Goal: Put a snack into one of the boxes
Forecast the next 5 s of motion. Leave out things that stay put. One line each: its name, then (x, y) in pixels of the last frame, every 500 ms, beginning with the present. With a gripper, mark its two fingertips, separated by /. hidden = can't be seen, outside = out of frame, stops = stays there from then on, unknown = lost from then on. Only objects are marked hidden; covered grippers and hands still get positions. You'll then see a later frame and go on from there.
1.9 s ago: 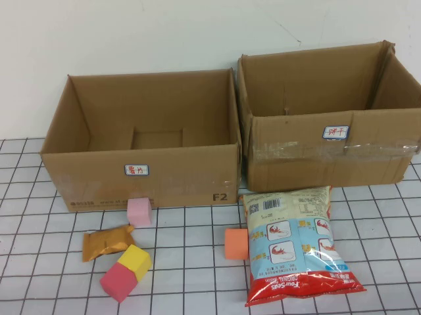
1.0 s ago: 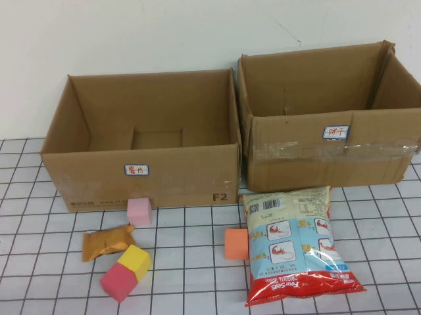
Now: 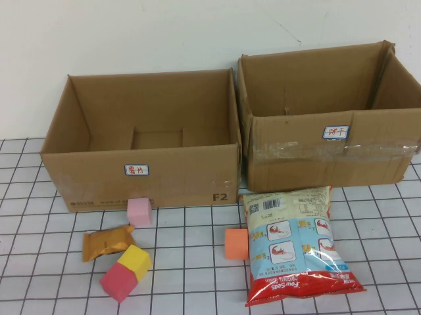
small golden snack packet: (108, 242) (108, 242) (108, 242) (108, 242) (108, 242) (108, 242) (108, 242) (108, 242) (108, 243) (139, 215) (191, 167)
robot's left gripper: outside outside outside outside (38, 310)/(39, 310) (56, 245)/(89, 242) (95, 246)/(127, 242) (94, 242)/(125, 233) (95, 247)/(126, 238) (100, 246)/(117, 242) (96, 237)/(114, 234)

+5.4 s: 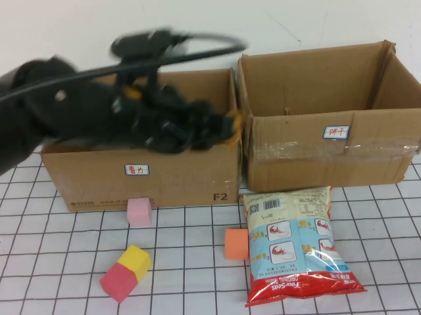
blue and red chip bag: (296, 247) (296, 247) (296, 247) (296, 247) (296, 247) (294, 248) (283, 247) (289, 254) (295, 261) (300, 266) (295, 263)
orange foam cube: (237, 244) (237, 244) (237, 244) (237, 244) (237, 244) (237, 244) (227, 238) stops
robot's left gripper: (210, 131)/(227, 131) (293, 47)/(310, 47) (289, 78)/(327, 86) (214, 75)/(215, 76) (165, 36)/(165, 36) (81, 149)/(81, 149) (64, 158)/(64, 158) (64, 158)/(64, 158) (64, 159)/(64, 159) (61, 169)/(61, 169) (61, 172)/(61, 172)
robot's right gripper: outside outside outside (414, 295)/(419, 288) (349, 256)/(372, 232) (319, 268)/(336, 250) (307, 263)/(307, 262) (305, 258)/(305, 258) (325, 267)/(327, 263) (332, 283)/(353, 260) (316, 302)/(327, 290)

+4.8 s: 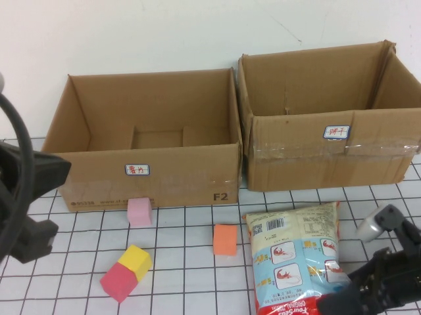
blue and red chip bag: (300, 266) (286, 238) (268, 122) (197, 119) (166, 143) stops
robot's left gripper: (61, 169)/(61, 169) (60, 175)/(60, 175) (56, 178)/(56, 178) (37, 174)/(37, 174) (31, 171)/(31, 171) outside outside outside outside outside outside
robot's right gripper: (322, 307)/(339, 288) (307, 282)/(308, 281) (299, 149)/(299, 148) (212, 61)/(220, 54) (229, 61)/(236, 51) (406, 53)/(406, 52) outside outside outside stops

